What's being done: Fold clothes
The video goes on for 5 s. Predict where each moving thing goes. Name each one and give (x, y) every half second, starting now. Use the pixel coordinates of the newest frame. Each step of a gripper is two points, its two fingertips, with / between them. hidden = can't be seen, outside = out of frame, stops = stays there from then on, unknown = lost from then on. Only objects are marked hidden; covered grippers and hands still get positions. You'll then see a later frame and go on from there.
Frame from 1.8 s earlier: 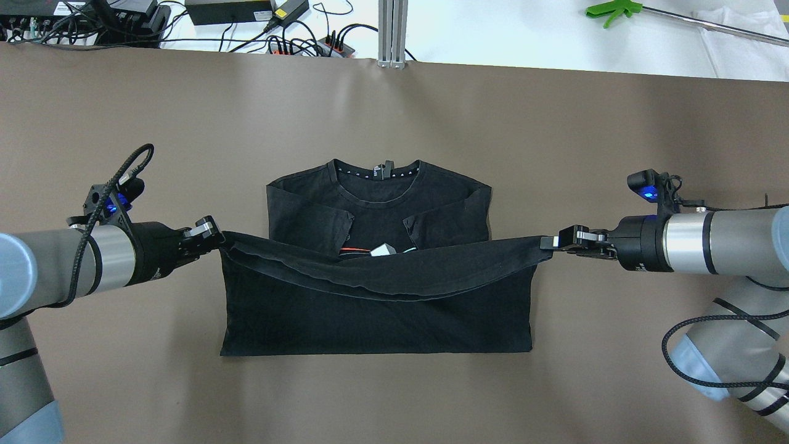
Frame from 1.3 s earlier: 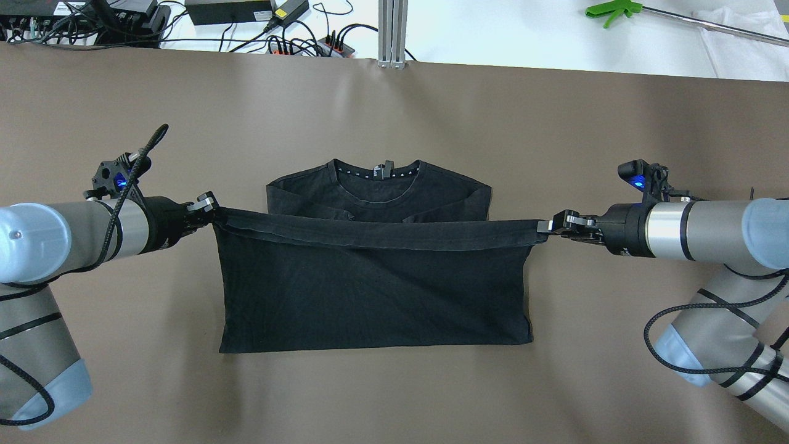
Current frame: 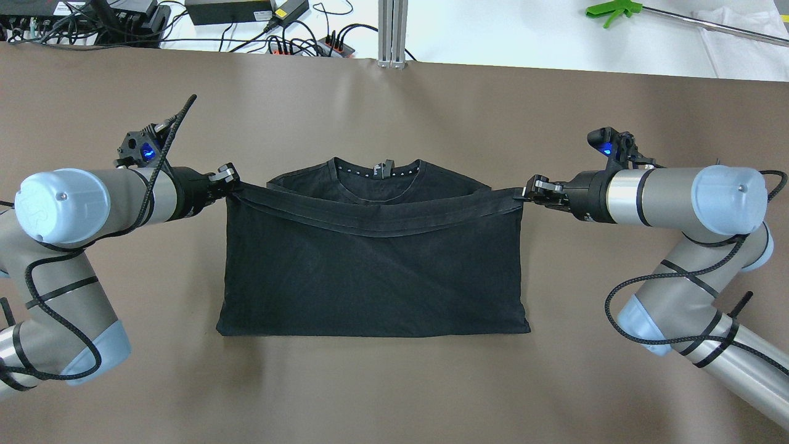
robot's left gripper: (240, 189)/(242, 188) (234, 176)/(235, 176) (238, 171)/(239, 170) (233, 170)/(234, 169) (244, 164)/(245, 163) (248, 166)/(249, 166) (236, 167)/(256, 155) (227, 169)/(263, 145) stops
robot's right gripper: (516, 193)/(517, 193) (524, 182)/(525, 183) (533, 182)/(533, 183) (535, 182)/(536, 183) (527, 178)/(528, 178) (517, 175)/(518, 176) (510, 175)/(529, 183) (500, 200)/(532, 214) (497, 264)/(529, 275) (502, 285)/(534, 296) (496, 299)/(529, 309)

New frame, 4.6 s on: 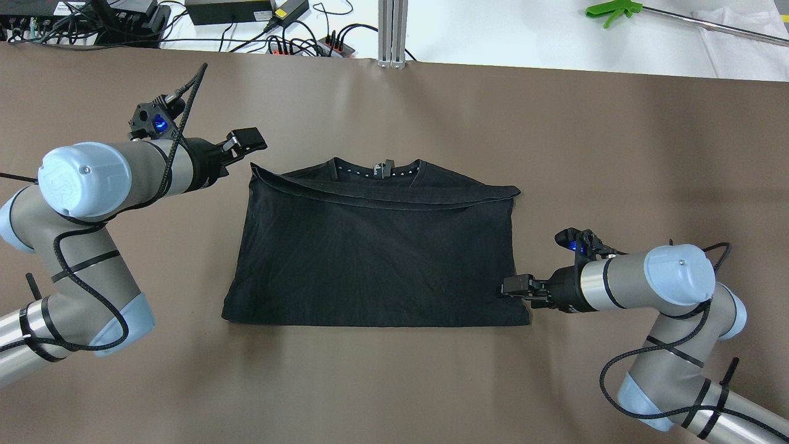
black t-shirt: (377, 252) (377, 252) (377, 252) (377, 252) (376, 252) (377, 272) (378, 300) (378, 312) (378, 319) stops
robot's left gripper: (229, 167)/(264, 143) (228, 168)/(263, 144) (228, 168)/(264, 145) (228, 168)/(264, 144) (228, 168)/(264, 144) (226, 168)/(262, 145) (224, 169)/(260, 145) (224, 169)/(260, 145) (227, 172)/(263, 148) (231, 214)/(268, 193) (220, 253)/(256, 233)
robot's right gripper: (500, 289)/(533, 299) (496, 300)/(529, 310) (493, 307)/(526, 315) (492, 310)/(523, 318) (500, 315)/(504, 316) (486, 355)/(488, 355) (460, 428)/(462, 428) outside (448, 415)/(485, 417) (469, 348)/(504, 354) (478, 316)/(513, 324)

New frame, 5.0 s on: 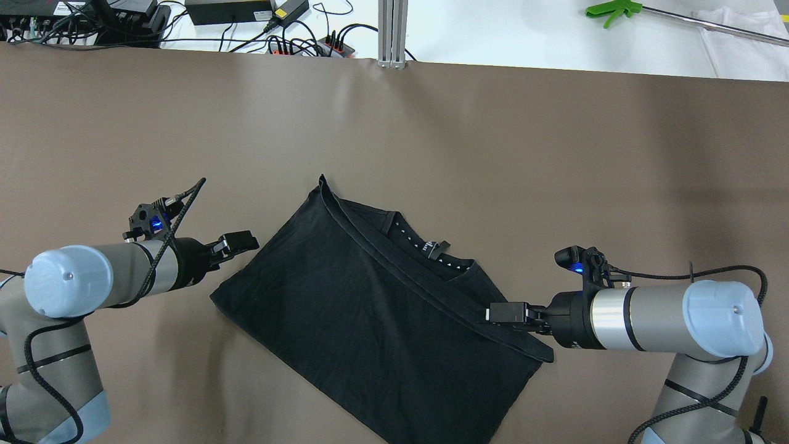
black t-shirt: (378, 319) (378, 319) (378, 319) (378, 319) (378, 319) (379, 316) (381, 309) (384, 292) (386, 271) (390, 260) (389, 258)
robot's left gripper: (220, 250)/(257, 231) (210, 280)/(245, 263) (209, 303)/(245, 287) (209, 308)/(245, 293) (217, 305)/(244, 294) (236, 300)/(238, 299) (244, 283)/(246, 282) (250, 232)/(251, 231) (294, 172)/(296, 172) (334, 139)/(335, 138) (335, 134)/(341, 131)

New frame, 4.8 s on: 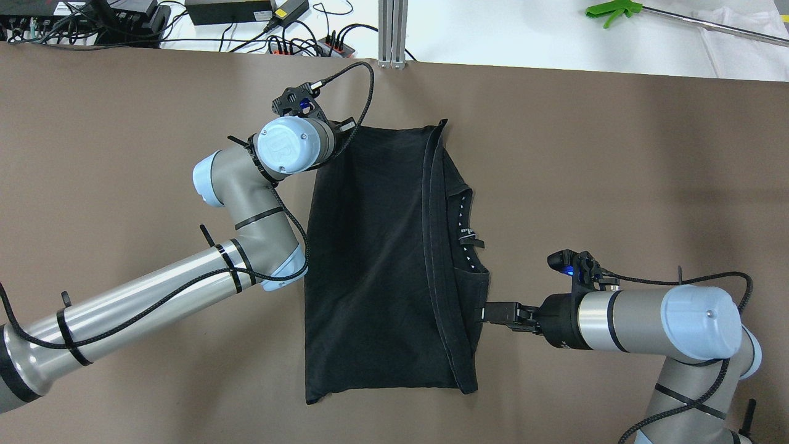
robot's left gripper: (336, 137)/(338, 135) (328, 114)/(355, 102) (297, 112)/(336, 96) (242, 138)/(282, 123) (234, 143)/(273, 129) (233, 144)/(273, 131) stops
robot's right gripper: (477, 312)/(512, 322) (463, 297)/(501, 304) (440, 262)/(483, 265) (428, 223)/(471, 222) (415, 182)/(457, 181) (419, 149)/(459, 147) (414, 140)/(453, 138) (418, 140)/(456, 139) (420, 144)/(458, 142) (427, 146)/(464, 144) (442, 140)/(479, 136)

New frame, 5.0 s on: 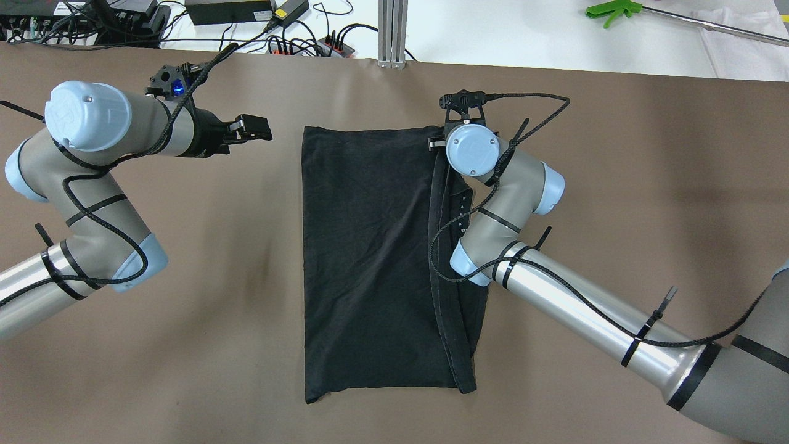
robot's right gripper: (439, 140)/(476, 137) (475, 135)/(512, 129) (470, 123)/(508, 119) (439, 148)/(478, 148) (430, 166)/(468, 165) (454, 178)/(491, 174) (487, 177)/(524, 169) (461, 173)/(501, 169) (434, 202)/(474, 200) (443, 211)/(482, 208) (464, 210)/(502, 203)

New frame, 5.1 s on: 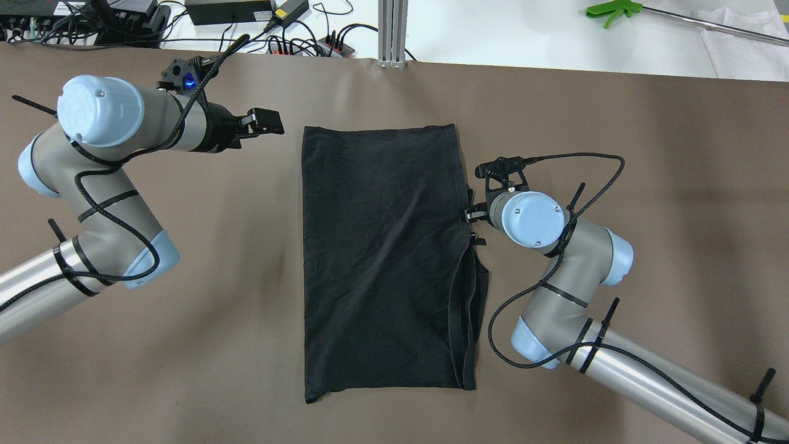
robot's right gripper: (469, 209)/(507, 202) (474, 203)/(514, 195) (456, 218)/(497, 214) (446, 247)/(487, 242) (464, 258)/(505, 252) (476, 262)/(517, 253) (442, 256)/(485, 251) (405, 281)/(447, 278) (407, 302)/(447, 298) (420, 306)/(460, 302) (437, 310)/(477, 306)

